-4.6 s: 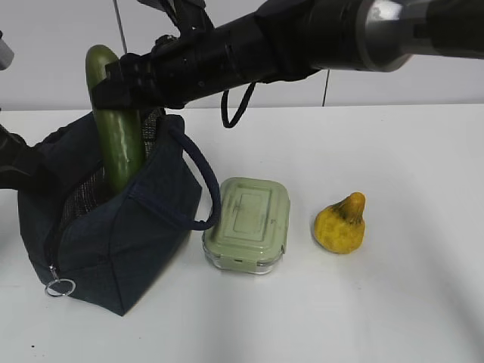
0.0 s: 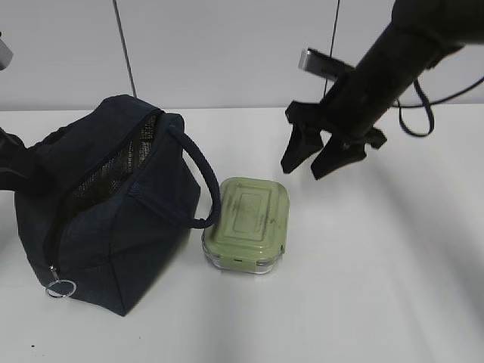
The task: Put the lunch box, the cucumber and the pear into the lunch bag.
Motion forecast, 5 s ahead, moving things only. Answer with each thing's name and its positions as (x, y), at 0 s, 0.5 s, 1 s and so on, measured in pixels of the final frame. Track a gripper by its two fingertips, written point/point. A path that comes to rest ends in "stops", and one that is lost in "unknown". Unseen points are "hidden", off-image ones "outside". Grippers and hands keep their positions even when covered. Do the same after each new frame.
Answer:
green-lidded lunch box: (247, 225) (246, 224) (245, 224) (254, 209) (256, 200) (244, 203) (242, 204) stops
robot's left gripper: (50, 188)/(50, 188) (50, 189)/(50, 189) (50, 189)/(50, 189) (50, 189)/(50, 189) (50, 189)/(50, 189) (50, 189)/(50, 189) (27, 166)/(54, 168) outside outside stops
robot's right gripper: (285, 169)/(310, 175) (266, 216)/(290, 229) (261, 207)/(284, 221) (264, 215)/(277, 224) (291, 146)/(294, 148) (292, 118)/(292, 118) (308, 156)/(308, 156) (374, 194)/(374, 194) (441, 242)/(442, 242) outside outside

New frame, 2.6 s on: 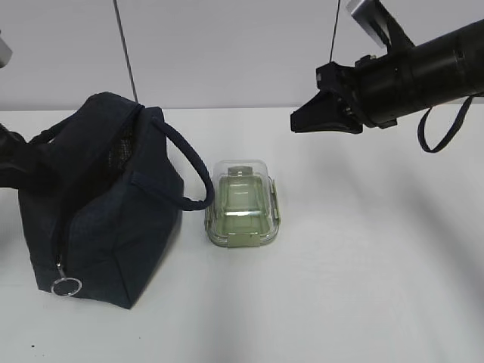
robot's left gripper: (53, 185)/(53, 185) (7, 169)/(37, 173) outside outside stops
robot's right gripper: (294, 125)/(294, 125) (314, 164)/(315, 164) (386, 200)/(386, 200) (461, 264)/(461, 264) outside outside stops

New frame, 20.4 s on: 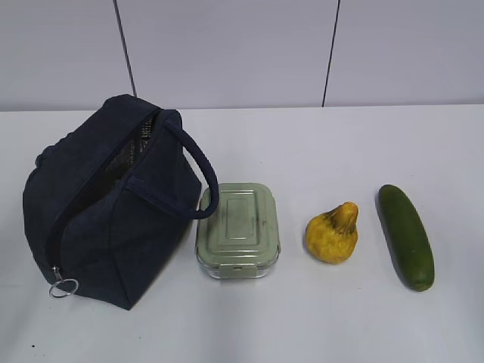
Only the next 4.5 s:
dark blue lunch bag: (113, 203) (113, 203) (113, 203) (114, 202) (116, 199) (119, 197) (120, 195) (121, 194) (125, 193) (125, 196)
green cucumber: (406, 237) (406, 237) (406, 237) (406, 237) (406, 237) (406, 237) (358, 162) (307, 83) (165, 80) (124, 136)
robot's left gripper: outside outside (23, 186)/(41, 190) (52, 189)/(54, 189) (58, 183)/(58, 183) (58, 181)/(59, 181) (59, 179)/(59, 179) (60, 176)/(60, 176) (69, 170)/(69, 170) (69, 170)/(69, 170)
robot's right gripper: outside outside (458, 228)/outside (435, 220)/(463, 215) (396, 192)/(431, 188) (387, 212)/(426, 206) (394, 238)/(420, 232) (328, 103)/(349, 107) (100, 49)/(129, 62) (112, 134)/(138, 135)

